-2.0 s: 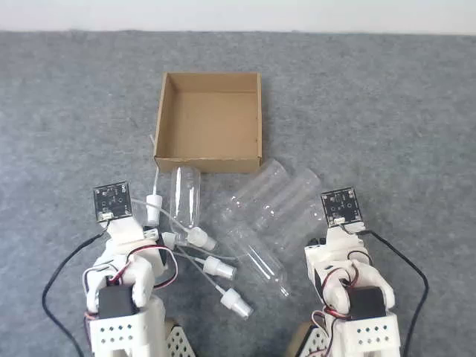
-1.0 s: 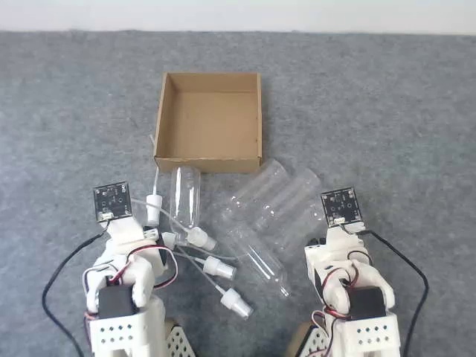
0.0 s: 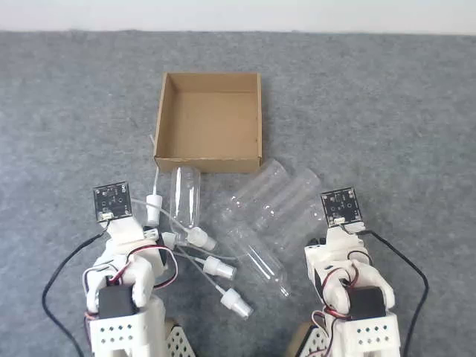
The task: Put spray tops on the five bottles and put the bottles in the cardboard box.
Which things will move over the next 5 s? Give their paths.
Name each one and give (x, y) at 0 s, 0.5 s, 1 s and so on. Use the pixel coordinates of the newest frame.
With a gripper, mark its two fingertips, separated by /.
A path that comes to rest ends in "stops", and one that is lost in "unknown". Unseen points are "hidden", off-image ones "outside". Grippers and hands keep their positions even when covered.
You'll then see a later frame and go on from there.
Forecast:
right gripper: (328, 239)/(335, 238) (328, 239)/(335, 238) (338, 240)/(345, 239) (351, 241)/(358, 240) (362, 241)/(369, 241) (364, 238)/(371, 238) (363, 220)/(370, 219) (362, 201)/(370, 201) (352, 195)/(363, 193) (336, 196)/(352, 192) (324, 199)/(344, 197)

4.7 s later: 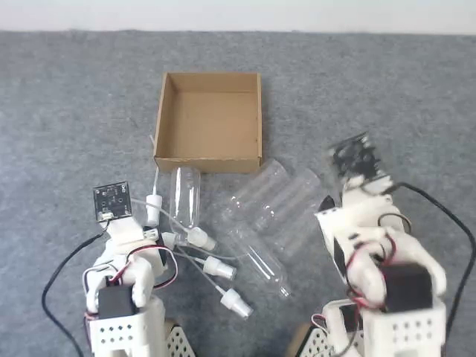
clear plastic bottle: (300, 226) (300, 226) (300, 226) (300, 226) (300, 226) (303, 228) (306, 231) (314, 237) (322, 242) stops
right gripper: (329, 196)/(348, 192) (321, 200)/(341, 201) (312, 204)/(333, 210) (304, 203)/(328, 215) (302, 202)/(327, 217) (302, 206)/(327, 222) (302, 211)/(328, 228) (305, 221)/(334, 233) (308, 232)/(338, 235) (308, 233)/(339, 232) (308, 232)/(339, 231)

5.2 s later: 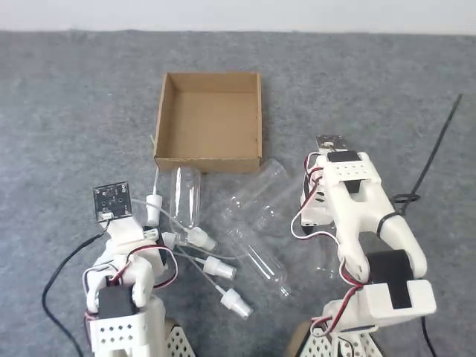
clear plastic bottle: (326, 242) (324, 249) (328, 260) (335, 248) (331, 247) (331, 246) (339, 244) (343, 242) (343, 243) stops
left gripper: (129, 233)/(135, 232) (129, 233)/(135, 232) (129, 225)/(135, 225) (128, 209)/(134, 208) (115, 188)/(120, 187) (123, 185)/(129, 186) (152, 208)/(158, 214) (186, 220)/(188, 239) (199, 225)/(201, 249) (199, 229)/(201, 253) (198, 232)/(201, 256)
right gripper: (308, 233)/(339, 231) (307, 237)/(338, 236) (310, 249)/(342, 248) (317, 229)/(350, 231) (316, 225)/(350, 230) (318, 222)/(351, 228) (326, 218)/(359, 225) stops

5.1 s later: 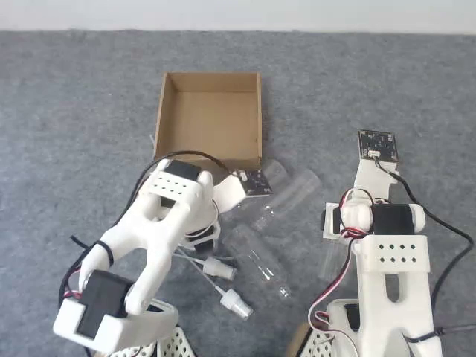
clear plastic bottle: (340, 245) (340, 245) (340, 245) (340, 245) (340, 245) (340, 245) (340, 245) (347, 235) (344, 226) (333, 221) (323, 226)
white spray top with tube: hidden hidden (183, 245) (181, 248) (181, 247) (180, 241) hidden (159, 217) (159, 212) (158, 204) (141, 208)
left gripper: (198, 233)/(201, 257) (197, 234)/(200, 252) (197, 235)/(199, 249) (195, 240)/(198, 254) (193, 237)/(197, 251) (192, 229)/(196, 242) (178, 212)/(188, 222) (162, 199)/(178, 205) (153, 188)/(173, 191) (149, 176)/(173, 178) (126, 178)/(155, 178)
right gripper: (327, 219)/(361, 228) (327, 219)/(361, 228) (327, 219)/(361, 228) (327, 219)/(361, 228) (327, 219)/(361, 228) (327, 219)/(361, 228) (327, 219)/(361, 228) (329, 213)/(367, 218) (322, 208)/(365, 209) (310, 209)/(357, 205) (300, 217)/(346, 211)

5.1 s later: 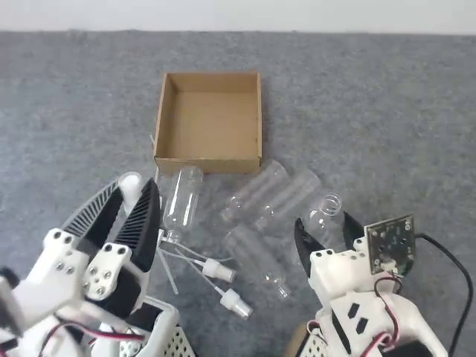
clear plastic bottle: (321, 227) (321, 227) (312, 229) (282, 237) (266, 250) (254, 260) (249, 264) (244, 266) (244, 266) (247, 263) (246, 256)
white spray top with tube: (138, 209) (114, 219) (92, 234) (80, 242) (87, 217) (116, 203) (141, 197) (168, 197) (185, 197) (200, 205) (212, 213)
left gripper: (123, 178)/(152, 178) (88, 193)/(123, 192) (59, 209)/(99, 210) (47, 217)/(83, 221) (57, 191)/(93, 195) (87, 177)/(123, 179) (116, 169)/(151, 174) (146, 166)/(178, 172) (165, 165)/(196, 171) (183, 179)/(214, 184) (205, 182)/(230, 193)
right gripper: (298, 219)/(344, 212) (298, 219)/(344, 212) (289, 223)/(331, 210) (260, 238)/(292, 208) (243, 257)/(269, 220) (231, 271)/(251, 229) (226, 273)/(244, 233) (222, 276)/(237, 236) (222, 276)/(237, 236) (221, 274)/(237, 233) (215, 264)/(234, 226)

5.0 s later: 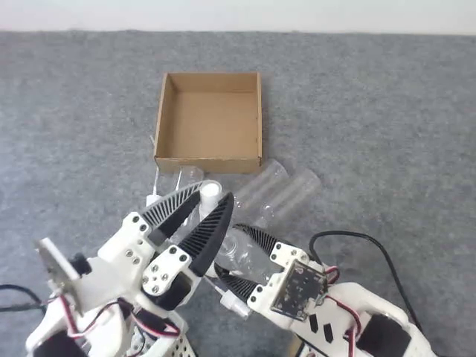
clear plastic bottle: (245, 256) (245, 252) (243, 248) (243, 243) (243, 238) (243, 237) (242, 236) (242, 236) (245, 227) stops
white spray top with tube: (213, 213) (215, 215) (220, 217) (226, 215) (232, 213) (228, 213) (218, 218) (219, 215) (224, 206) stops
left gripper: (206, 182)/(231, 193) (209, 185)/(233, 196) (215, 189)/(238, 199) (216, 190)/(245, 205) (213, 193)/(256, 218) (212, 186)/(256, 210) (215, 186)/(231, 195) (214, 190)/(255, 217) (188, 187)/(242, 213) (155, 174)/(213, 187) (126, 167)/(184, 167)
right gripper: (214, 263)/(234, 225) (212, 262)/(232, 221) (211, 262)/(233, 218) (214, 256)/(238, 212) (219, 248)/(245, 204) (216, 248)/(239, 207) (216, 247)/(239, 207) (216, 247)/(239, 207) (219, 233)/(243, 200) stops

